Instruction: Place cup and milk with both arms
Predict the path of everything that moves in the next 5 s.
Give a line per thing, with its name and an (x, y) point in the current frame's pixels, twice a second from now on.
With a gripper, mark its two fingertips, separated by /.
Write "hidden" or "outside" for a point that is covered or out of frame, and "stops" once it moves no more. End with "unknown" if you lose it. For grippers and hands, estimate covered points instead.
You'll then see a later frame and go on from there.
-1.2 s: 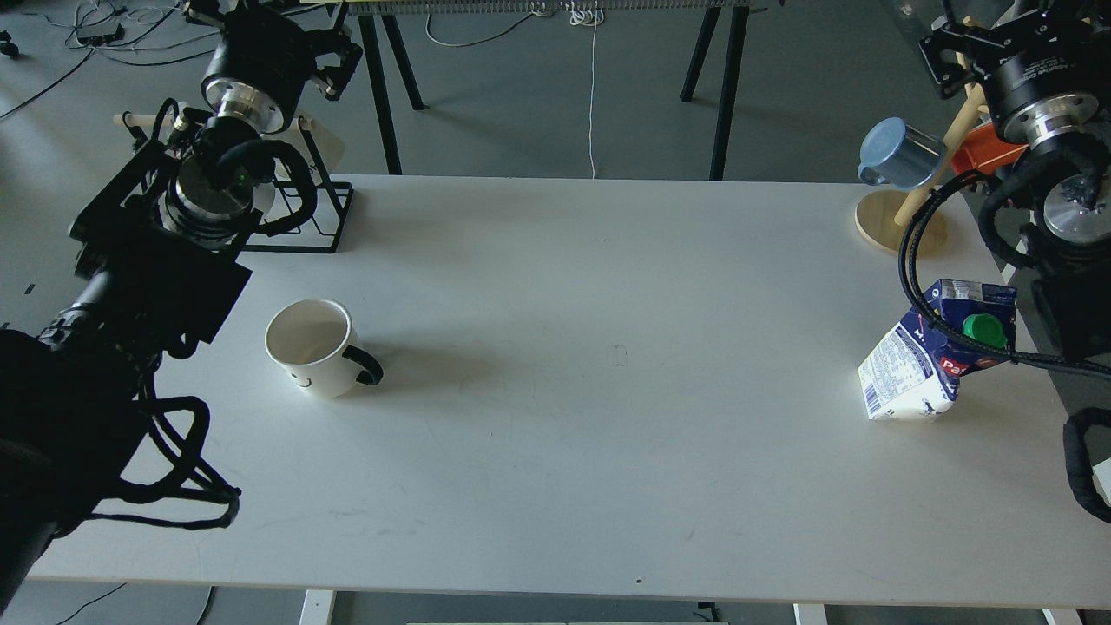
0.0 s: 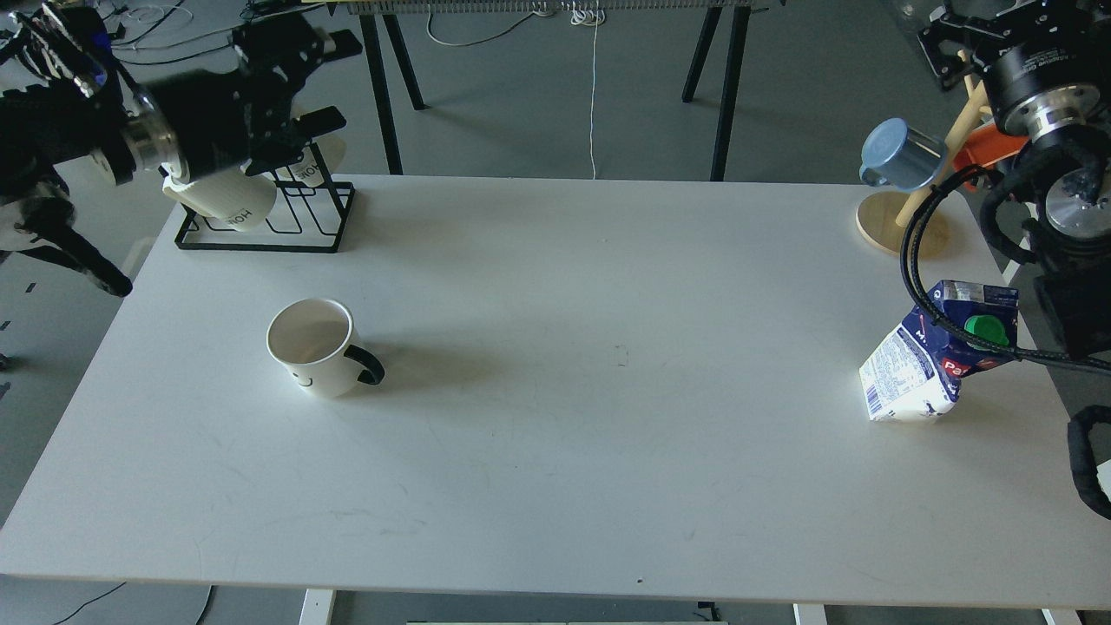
white smiley mug with black handle: (319, 347) (319, 347) (319, 347) (350, 335) (391, 318) (491, 301) (579, 351) (634, 382) stops
robot's left gripper: (352, 79)/(335, 144) (301, 187)/(246, 204) (296, 309)/(237, 303) (310, 337)/(273, 329) (309, 337)/(306, 337) (478, 281)/(476, 279) (610, 347)/(603, 342) (624, 354)/(588, 331) (593, 86)/(553, 121) outside/(434, 32) outside/(334, 37)
robot's right gripper: outside outside outside outside outside outside outside outside outside outside outside/(1059, 417)

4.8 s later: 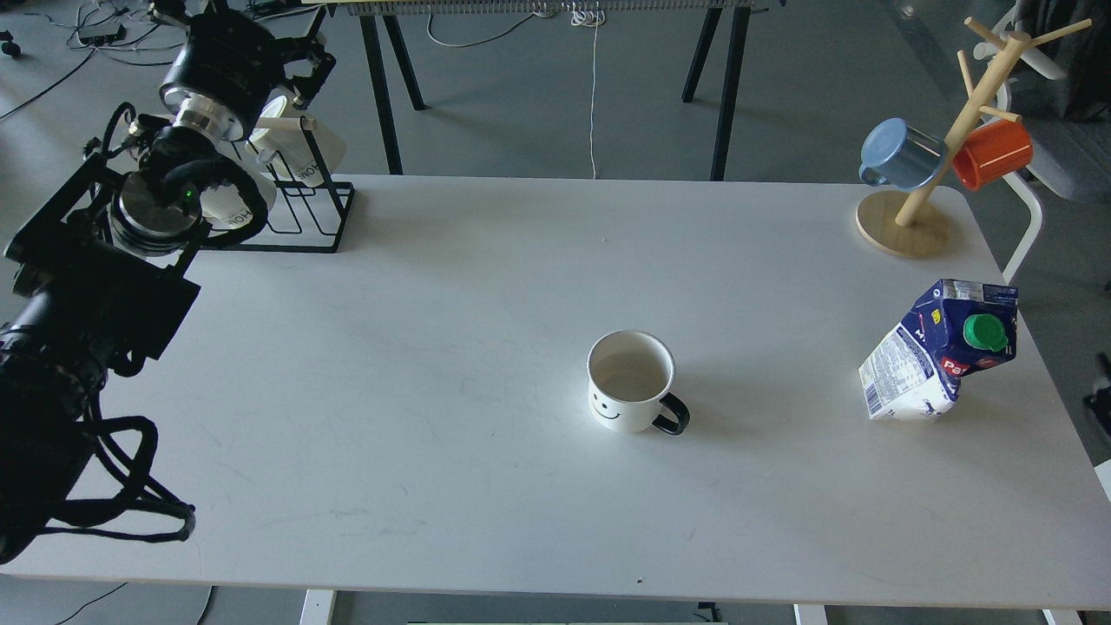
blue and white milk carton with green cap: (936, 351) (936, 351) (936, 351) (935, 350) (926, 345) (814, 337) (736, 349) (719, 344) stops
robot's right gripper: outside/(1104, 361) (1054, 435)/(963, 446) (1005, 399)/(919, 414) (951, 363)/(911, 370) (934, 354)/(925, 355) (813, 348)/(804, 350) (735, 359)/(727, 361) (733, 354)/(694, 363) (758, 373)/(685, 389) (805, 402)/(727, 428) (1077, 206)/(963, 254)

